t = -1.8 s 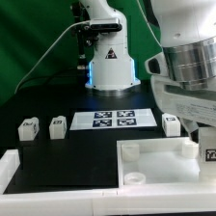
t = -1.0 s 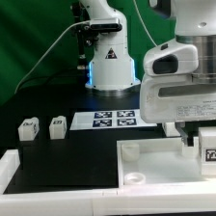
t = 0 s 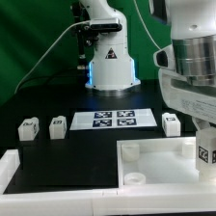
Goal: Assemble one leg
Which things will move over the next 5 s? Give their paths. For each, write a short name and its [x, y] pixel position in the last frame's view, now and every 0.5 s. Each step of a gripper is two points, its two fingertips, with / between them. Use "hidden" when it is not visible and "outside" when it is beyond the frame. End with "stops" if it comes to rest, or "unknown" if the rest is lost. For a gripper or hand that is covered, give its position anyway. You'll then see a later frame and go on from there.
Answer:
gripper: [212, 144]/outside outside [198, 144]/outside [191, 146]/outside [196, 146]/outside [204, 144]/outside [209, 144]/outside outside [199, 143]/outside [191, 147]/outside [192, 147]/outside

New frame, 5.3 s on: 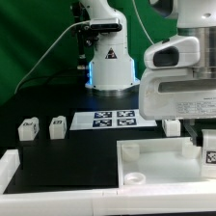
gripper: [200, 145]/outside [203, 144]/outside [205, 142]/[214, 150] [210, 140]/outside [201, 142]/outside [191, 146]/outside [201, 146]/outside [203, 144]/outside [208, 142]/[214, 149] [211, 140]/outside [196, 144]/outside

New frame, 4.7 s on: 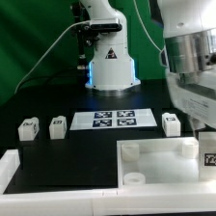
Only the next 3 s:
gripper: [203, 142]/outside [193, 146]/outside [184, 147]/outside [198, 145]/outside [197, 143]/[213, 149] [203, 140]/[207, 148] [205, 139]/[204, 147]

